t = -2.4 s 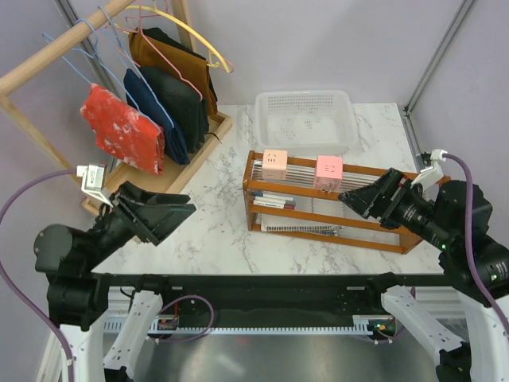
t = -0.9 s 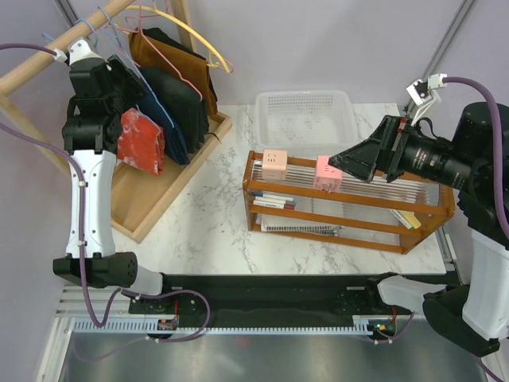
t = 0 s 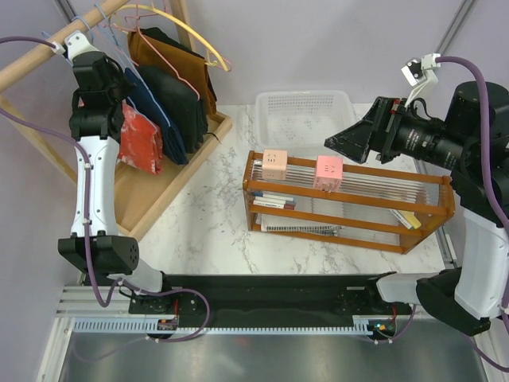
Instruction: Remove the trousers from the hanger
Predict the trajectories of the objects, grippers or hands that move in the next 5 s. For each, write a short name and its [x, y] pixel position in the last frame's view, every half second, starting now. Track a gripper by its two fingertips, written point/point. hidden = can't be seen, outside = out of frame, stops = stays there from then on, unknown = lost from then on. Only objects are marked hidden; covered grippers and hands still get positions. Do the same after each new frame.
red and white trousers: [127, 133] [130, 136] [129, 145] [133, 155] [135, 195] [161, 197] [152, 216] [162, 216] [164, 218] [161, 220] [168, 214]
light blue wire hanger: [100, 76] [102, 79] [93, 85] [91, 95] [93, 126] [112, 139] [116, 147] [122, 153] [124, 155] stops
robot's left gripper: [117, 81]/[123, 77] [122, 82]/[122, 82] [111, 83]/[111, 83] [108, 92]/[108, 92] [114, 120]/[114, 120] [132, 128]/[132, 128] [138, 135]/[138, 135] [144, 143]/[144, 143] [147, 144]/[147, 144] stops
robot's right gripper: [328, 139]/[350, 136] [328, 140]/[350, 137] [327, 143]/[348, 141] [321, 150]/[340, 148] [312, 150]/[331, 144] [214, 220]/[235, 192] [194, 249]/[212, 218] [180, 246]/[198, 217] [183, 246]/[197, 224] [182, 242]/[196, 222] [185, 229]/[195, 216]

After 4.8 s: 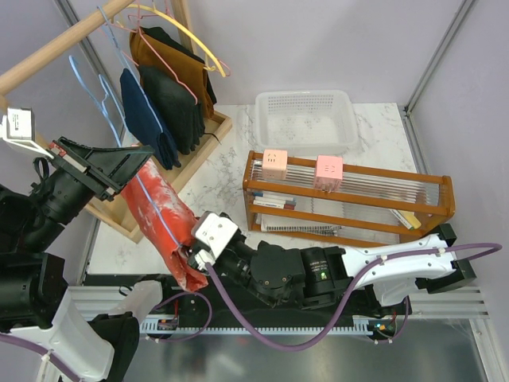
red and white trousers: [161, 220] [169, 210] [171, 203] [171, 197] [173, 162] [207, 96] [260, 57] [299, 49] [307, 60] [309, 75] [309, 90]
light blue wire hanger: [126, 156] [129, 162] [134, 169] [126, 172] [121, 179] [133, 191] [140, 193] [146, 191] [149, 186] stops
robot's left gripper: [150, 144]/[150, 144] [151, 151]/[151, 151] [153, 161]/[153, 161] [146, 170]/[146, 170] [140, 182]/[140, 182] [148, 193]/[148, 193] [156, 196]/[156, 196] [161, 190]/[161, 190] [162, 186]/[162, 186] [163, 181]/[164, 181] [163, 180]/[163, 180]
robot's right gripper: [181, 237]/[197, 216] [191, 220]/[192, 220] [190, 201]/[190, 200] [184, 182]/[185, 182] [198, 144]/[199, 143] [238, 73]/[239, 72] [292, 9]/[293, 9] outside [336, 14]/[336, 14] [330, 39]/[331, 39] [325, 49]/[327, 49]

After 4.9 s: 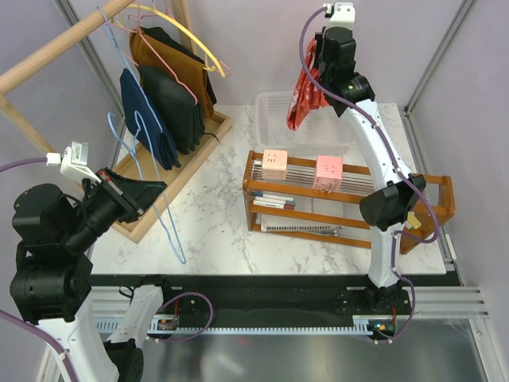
red and white trousers: [310, 84] [305, 107] [296, 116] stops
light blue wire hanger: [150, 182] [150, 182] [151, 183] [149, 178] [138, 159] [123, 127] [102, 107] [92, 101] [87, 102] [87, 109] [84, 110]
robot's left gripper: [163, 181]/[163, 181] [164, 180]/[164, 180] [165, 181]/[165, 181] [165, 177]/[165, 177] [148, 156]/[148, 156] [137, 122]/[137, 122] [116, 98]/[116, 97] [105, 85]/[105, 85] [101, 96]/[101, 96] [97, 122]/[109, 105] [104, 133]/[122, 106]
robot's right gripper: [328, 46]/[329, 46] [312, 49]/[334, 52] [309, 53]/[333, 56] [322, 42]/[348, 50] [311, 76]/[335, 82] [324, 119]/[344, 118] [340, 129]/[355, 126] [332, 131]/[346, 128] [331, 132]/[345, 129] [325, 134]/[339, 132] [322, 153]/[338, 152]

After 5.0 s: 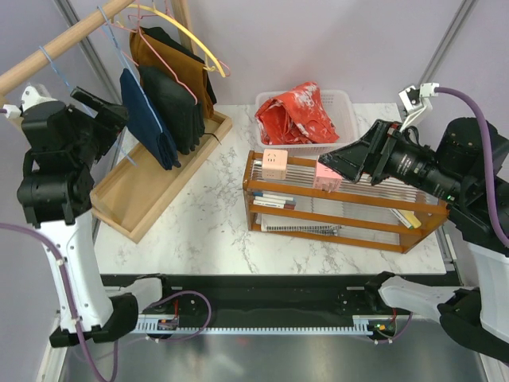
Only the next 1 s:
robot's left gripper: [105, 133]/[123, 107] [157, 153]/[169, 141] [192, 187]/[192, 189]
robot's right gripper: [322, 154]/[338, 153] [331, 169]/[347, 171] [343, 180]/[356, 188]

